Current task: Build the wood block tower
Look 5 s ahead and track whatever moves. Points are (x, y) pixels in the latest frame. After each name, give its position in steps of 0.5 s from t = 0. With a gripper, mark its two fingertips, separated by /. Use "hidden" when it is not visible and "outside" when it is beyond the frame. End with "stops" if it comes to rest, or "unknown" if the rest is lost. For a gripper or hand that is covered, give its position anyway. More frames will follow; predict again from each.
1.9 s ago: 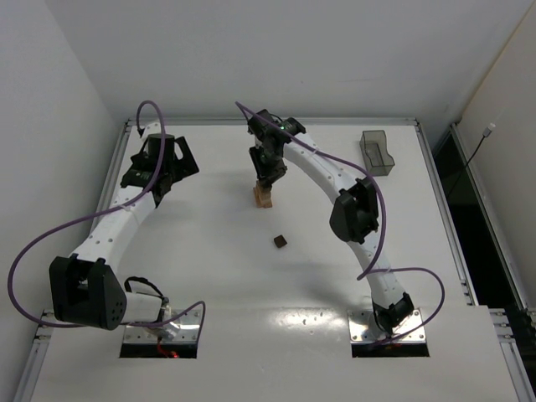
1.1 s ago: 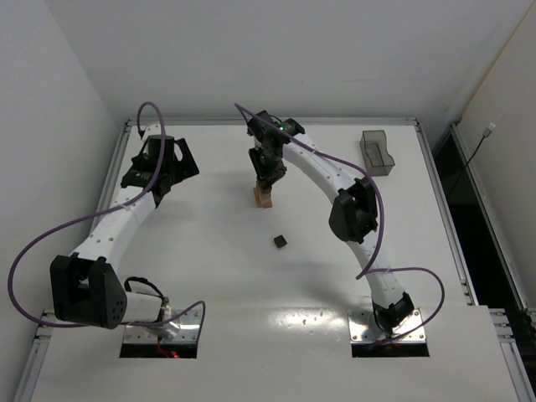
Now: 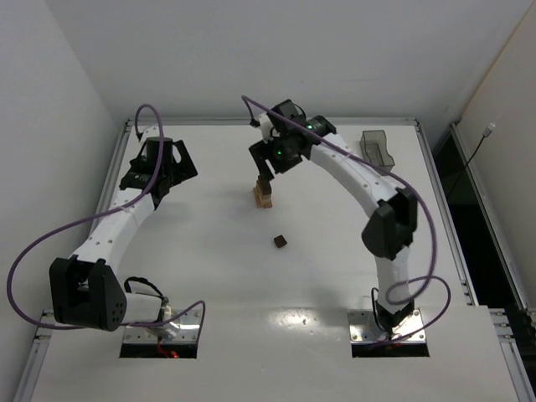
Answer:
robot's left gripper: (162, 179)/(189, 168) (155, 180)/(183, 168) (160, 183)/(189, 176) (166, 186)/(194, 179) (214, 203)/(238, 210) (282, 248)/(290, 262) (284, 234)/(287, 238) (286, 238)/(290, 243) (287, 241)/(291, 247) (281, 242)/(285, 247) (279, 239)/(279, 240)
robot's right gripper: (263, 181)/(278, 171) (297, 248)/(308, 238) (305, 255)/(305, 239) (297, 248)/(292, 233) (301, 233)/(300, 218) (365, 195)/(381, 186) (385, 202)/(403, 197) (389, 207)/(407, 203) stops

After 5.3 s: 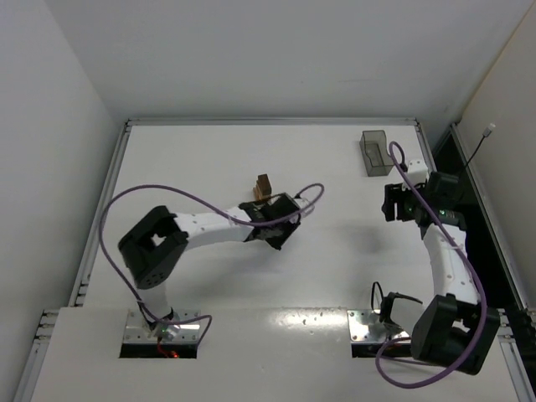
small dark brown cube: hidden hidden (302, 230) (297, 217) (296, 216) (295, 217) (295, 217) (295, 217) (297, 217) (302, 219) (303, 216)
robot's left gripper: (282, 240)/(284, 241) (301, 241)/(301, 241) (301, 234)/(301, 234) (296, 221)/(296, 221) (294, 220)/(295, 220) (294, 222)/(294, 221) (293, 222)/(294, 222) (293, 221)/(294, 221) (293, 221)/(293, 220) (287, 219)/(295, 218) (241, 187)/(262, 189)
robot's right gripper: (382, 207)/(398, 203) (365, 208)/(379, 201) (321, 222)/(329, 204) (297, 243)/(301, 219) (298, 230)/(304, 209) (296, 224)/(303, 207) (293, 227)/(299, 210) (290, 231)/(294, 215) (293, 223)/(295, 216) (293, 223)/(296, 216) (305, 223)/(309, 217)

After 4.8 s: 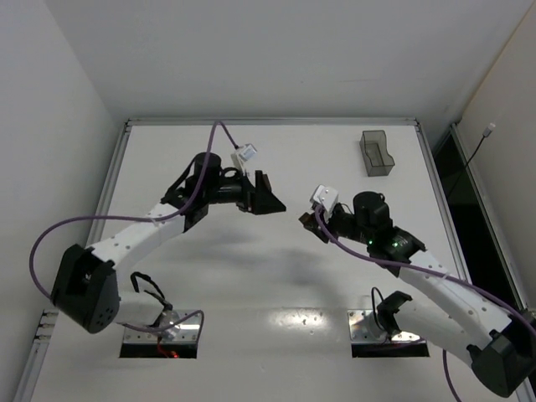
small dark brown cube: (306, 219) (288, 198) (272, 183) (266, 180) stops
robot's left gripper: (272, 203)/(285, 208) (201, 194)/(228, 190) (188, 197)/(215, 190) (191, 198)/(217, 192) stops
robot's right gripper: (304, 225)/(307, 219) (286, 201)/(291, 199) (267, 182)/(273, 181) (264, 178)/(270, 177) stops

